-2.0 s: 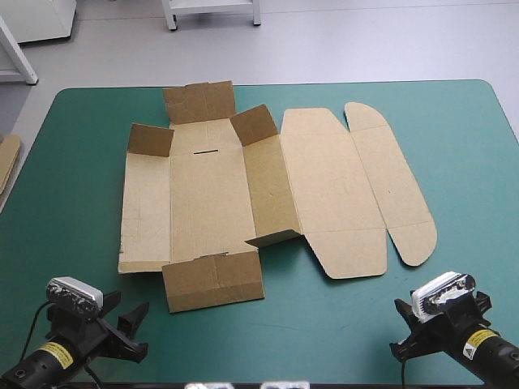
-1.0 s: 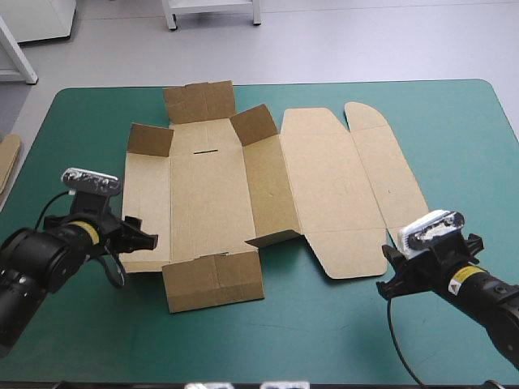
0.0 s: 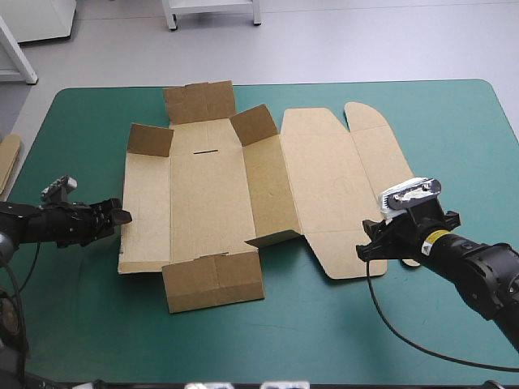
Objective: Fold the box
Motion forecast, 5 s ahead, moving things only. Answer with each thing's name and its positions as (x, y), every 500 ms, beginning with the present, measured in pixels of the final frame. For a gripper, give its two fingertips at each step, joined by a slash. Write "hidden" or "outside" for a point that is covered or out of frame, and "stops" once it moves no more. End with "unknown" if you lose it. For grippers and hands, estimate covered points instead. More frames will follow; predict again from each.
brown cardboard box: (271, 194) (271, 194) (272, 194) (276, 197) (268, 231) (249, 247) (270, 254) (291, 260) (304, 255) (303, 236) (297, 239)
left gripper: (131, 217)/(124, 226) (155, 216)/(149, 225) (153, 206)/(152, 210) (158, 199)/(157, 202) (168, 173)/(165, 176) (197, 154)/(194, 152) (223, 153)/(221, 151) (249, 153)/(248, 150) (264, 151)/(264, 148) (264, 148)/(264, 145) (260, 162)/(260, 159)
right gripper: (363, 221)/(384, 217) (363, 221)/(384, 217) (363, 221)/(384, 217) (363, 220)/(384, 216) (363, 215)/(384, 212) (365, 208)/(386, 206) (378, 204)/(397, 199) (391, 200)/(407, 192) (398, 195)/(413, 186) (398, 190)/(410, 181) (393, 185)/(406, 176)

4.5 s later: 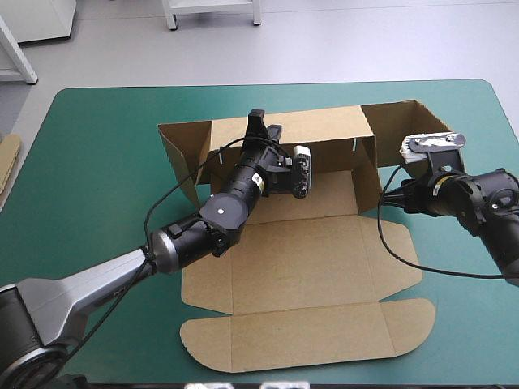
brown cardboard box: (303, 236) (297, 239) (297, 238) (297, 237) (295, 239) (294, 240) (290, 241) (285, 242) (283, 243) stops
left gripper: (264, 148)/(264, 144) (260, 162)/(260, 159) (262, 165)/(262, 162) (263, 166)/(263, 163) (263, 166)/(263, 163) (263, 166)/(263, 163) (261, 166)/(261, 162) stops
right gripper: (398, 190)/(410, 181) (393, 186)/(406, 176) (393, 140)/(405, 132) (385, 108)/(396, 103) (379, 120)/(389, 119) (375, 127)/(384, 126) (367, 144)/(375, 144) (358, 164)/(365, 165) (353, 175)/(360, 178) (349, 181)/(357, 186) (335, 179)/(350, 188)

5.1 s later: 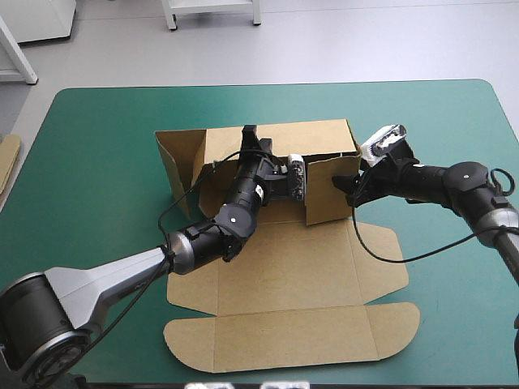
brown cardboard box: (281, 244) (281, 244) (288, 244) (294, 246) (302, 250) (302, 250) (306, 250) (312, 246) (327, 254) (326, 245) (321, 234)
left gripper: (258, 165)/(258, 161) (257, 162)/(257, 159) (258, 161)/(258, 153) (290, 175)/(288, 134) (274, 139)/(266, 109) (97, 96)/(123, 87) (65, 162)/(72, 162) (81, 183)/(86, 185) (89, 188)/(93, 189) (107, 186)/(111, 188) (126, 187)/(130, 189)
right gripper: (332, 179)/(349, 188) (327, 171)/(344, 178) (341, 151)/(355, 154) (340, 150)/(349, 152) (339, 151)/(347, 152) (339, 151)/(347, 152) (346, 153)/(354, 154) (359, 144)/(366, 144) (366, 150)/(372, 149) (362, 138)/(370, 136) (370, 130)/(383, 127)

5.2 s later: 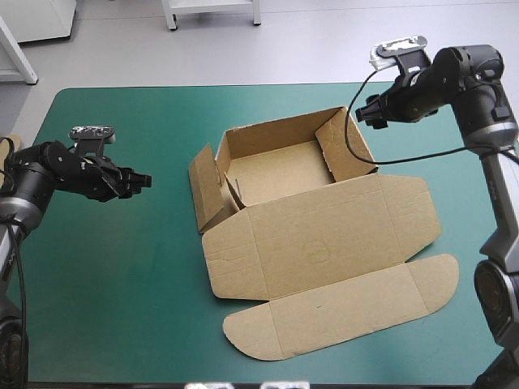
brown cardboard box: (319, 229) (319, 229) (319, 229) (325, 208) (332, 188) (339, 176) (344, 177) (336, 179) (324, 187) (319, 201) (313, 204)
left gripper: (135, 188)/(138, 190) (130, 185)/(133, 186) (131, 184)/(134, 186) (164, 163)/(166, 165) (197, 142)/(198, 144) (225, 122)/(226, 125) (243, 105)/(243, 108) (252, 103)/(253, 107) (253, 122)/(250, 126) (245, 139)/(235, 143) (238, 144)/(228, 146)
right gripper: (373, 127)/(389, 123) (343, 160)/(366, 157) (353, 148)/(360, 146) (374, 123)/(381, 121) (395, 98)/(401, 96) (407, 84)/(413, 83) (406, 87)/(411, 86) (394, 93)/(400, 92) (374, 105)/(380, 103) (361, 117)/(367, 116) (357, 121)/(363, 120)

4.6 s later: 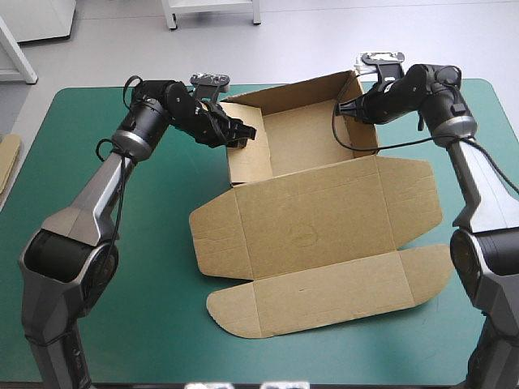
brown cardboard box: (318, 203) (311, 204) (305, 204) (287, 215) (284, 225) stops
left gripper: (243, 143)/(232, 146) (237, 144)/(227, 146) (230, 145)/(222, 145) (225, 149)/(218, 149) (226, 158)/(219, 158) (240, 159)/(218, 158) (236, 142)/(205, 139) (213, 136)/(183, 132) (160, 186)/(124, 179) (145, 209)/(110, 200) (132, 231)/(97, 221)
right gripper: (358, 120)/(364, 118) (357, 122)/(362, 120) (355, 124)/(361, 123) (344, 142)/(349, 142) (342, 155)/(348, 155) (335, 158)/(355, 156) (341, 145)/(367, 141) (355, 128)/(381, 126) (383, 126)/(412, 123) (369, 137)/(394, 134) (354, 148)/(374, 146)

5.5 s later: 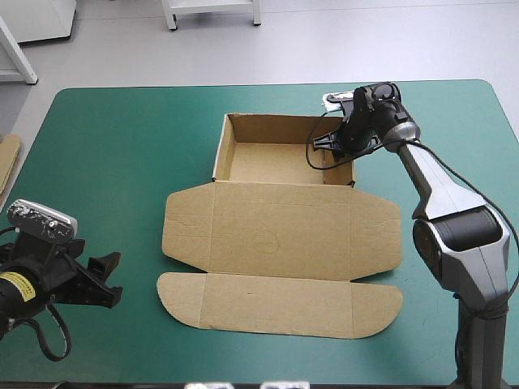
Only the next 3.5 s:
brown cardboard box: (281, 228) (352, 227) (423, 226) (454, 226) stops
left gripper: (118, 254)/(84, 241) (119, 253)/(84, 240) (119, 252)/(84, 239) (119, 252)/(84, 239) (111, 255)/(75, 242) (84, 274)/(45, 263) (99, 298)/(66, 286) (114, 322)/(87, 309)
right gripper: (339, 159)/(354, 157) (414, 160)/(422, 160) (488, 162)/(491, 162) (517, 158)/(517, 159) (503, 140)/(509, 142) (435, 112)/(466, 113) (422, 210)/(457, 214) (408, 307)/(449, 316)

